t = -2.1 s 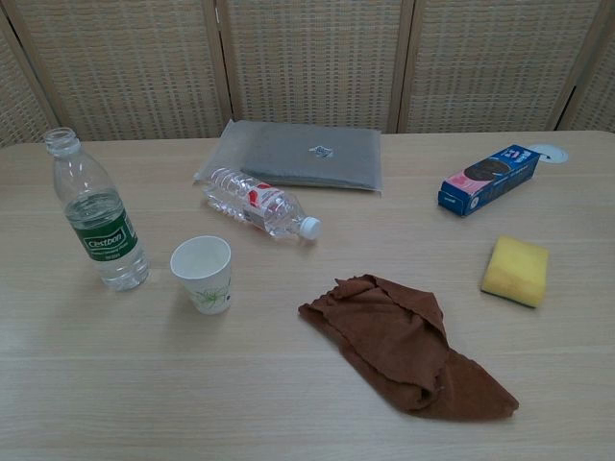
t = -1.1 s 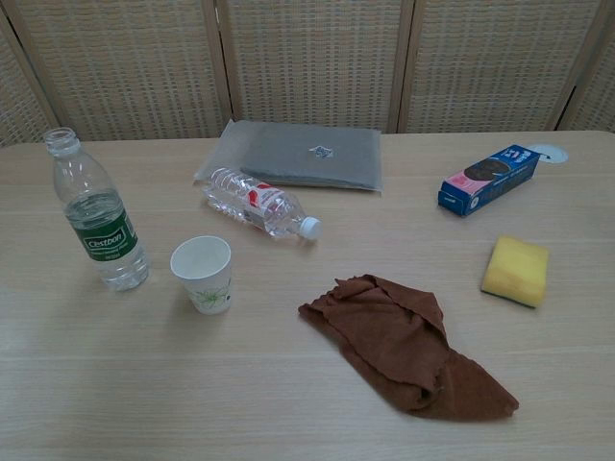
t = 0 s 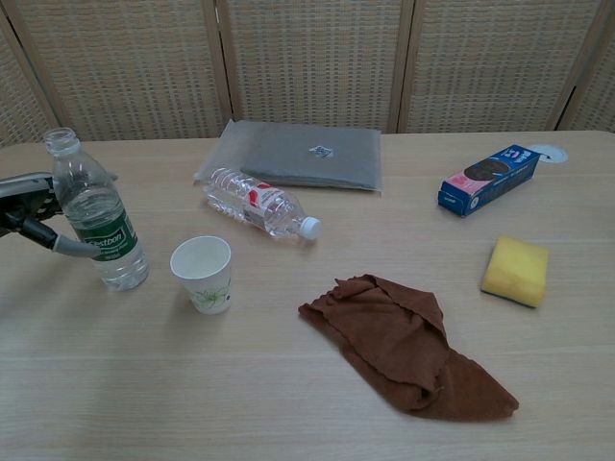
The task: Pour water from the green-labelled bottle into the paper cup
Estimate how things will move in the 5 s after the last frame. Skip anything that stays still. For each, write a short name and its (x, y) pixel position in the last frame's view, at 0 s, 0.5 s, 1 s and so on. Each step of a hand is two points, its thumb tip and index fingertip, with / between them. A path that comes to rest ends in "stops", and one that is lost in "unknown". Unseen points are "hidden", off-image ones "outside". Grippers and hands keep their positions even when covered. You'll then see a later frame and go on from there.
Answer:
green-labelled water bottle: (98, 214) (106, 217) (105, 214) (97, 197) (73, 178) (45, 178) (52, 191) (77, 203) (96, 212) (106, 218) (106, 218)
five-fingered robot hand: (99, 252)/(115, 178) (130, 258)/(139, 185) (134, 251)/(145, 206) (129, 229)/(136, 206) (103, 217)/(114, 192) (66, 222)/(83, 194) (62, 234)/(82, 201) (81, 243)/(96, 203) (95, 249)/(113, 204) (101, 252)/(126, 207) (96, 250)/(126, 206)

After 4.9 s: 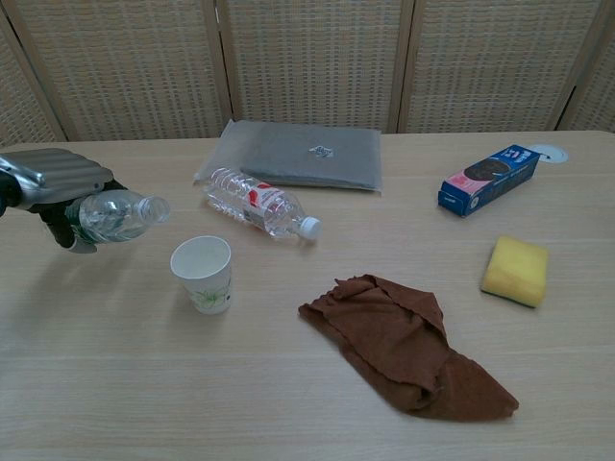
green-labelled water bottle: (105, 217) (109, 221) (107, 229) (107, 222) (111, 215) (114, 211) (107, 207) (100, 200) (102, 176) (100, 181) (102, 193)
five-fingered robot hand: (96, 250)/(125, 206) (98, 253)/(129, 209) (95, 259)/(130, 217) (92, 252)/(129, 210) (92, 240)/(129, 202) (94, 234)/(131, 197) (93, 235)/(124, 193) (100, 237)/(116, 188) (122, 215)/(130, 189) (132, 213)/(134, 193) (136, 222)/(138, 202)

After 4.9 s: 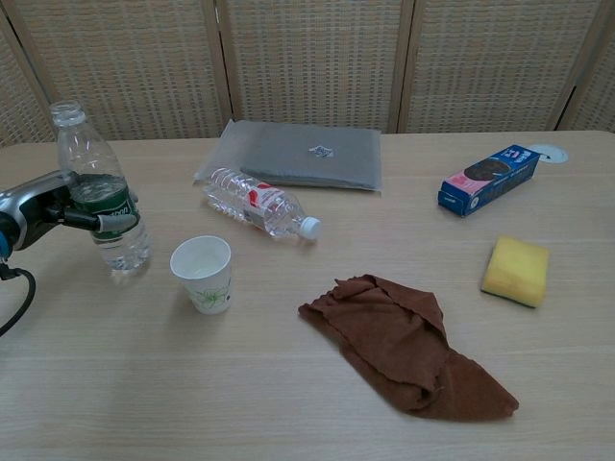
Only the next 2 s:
green-labelled water bottle: (102, 190) (105, 203) stops
five-fingered robot hand: (135, 220)/(136, 200) (136, 232)/(143, 211) (120, 226)/(121, 170) (36, 224)/(57, 148) outside

